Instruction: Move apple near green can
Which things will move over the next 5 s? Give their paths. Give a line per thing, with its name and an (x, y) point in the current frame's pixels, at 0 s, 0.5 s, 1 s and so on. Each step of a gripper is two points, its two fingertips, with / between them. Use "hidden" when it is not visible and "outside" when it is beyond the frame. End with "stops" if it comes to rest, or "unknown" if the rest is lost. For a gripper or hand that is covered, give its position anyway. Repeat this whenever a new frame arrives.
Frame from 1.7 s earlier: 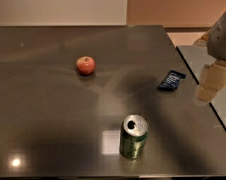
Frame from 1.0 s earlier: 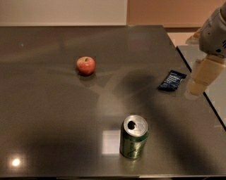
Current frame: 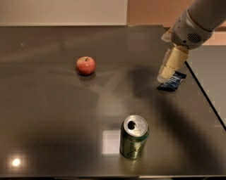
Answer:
robot gripper: (161, 80)/(163, 38) (149, 76)/(152, 38) (137, 73)/(144, 39) (127, 71)/(136, 38) (116, 72)/(127, 40) (106, 76)/(118, 42) (94, 81)/(109, 47) (85, 82)/(101, 49) (81, 81)/(96, 49) (80, 81)/(93, 50) (81, 79)/(92, 52)

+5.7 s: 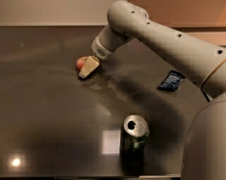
red apple: (86, 66) (87, 65) (91, 64) (98, 64) (108, 68) (121, 76) (131, 84) (139, 92) (145, 100) (151, 107) (154, 114)
robot gripper: (82, 76)/(91, 53) (83, 73)/(90, 56) (89, 72)/(94, 56) (96, 73)/(100, 55) (107, 78)/(110, 58) (121, 88)/(121, 65) (133, 97)/(130, 72) (142, 105)/(137, 79) (149, 113)/(142, 86) (155, 121)/(146, 93) (159, 129)/(148, 99)

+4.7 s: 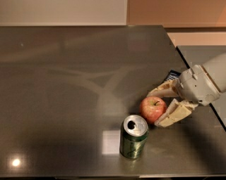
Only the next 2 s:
red apple: (153, 110) (154, 115) (154, 119) (154, 120) (155, 118)
robot gripper: (157, 124)/(148, 96) (159, 130)/(148, 101) (160, 133)/(148, 105) (159, 134)/(148, 106) (159, 132)/(149, 104)

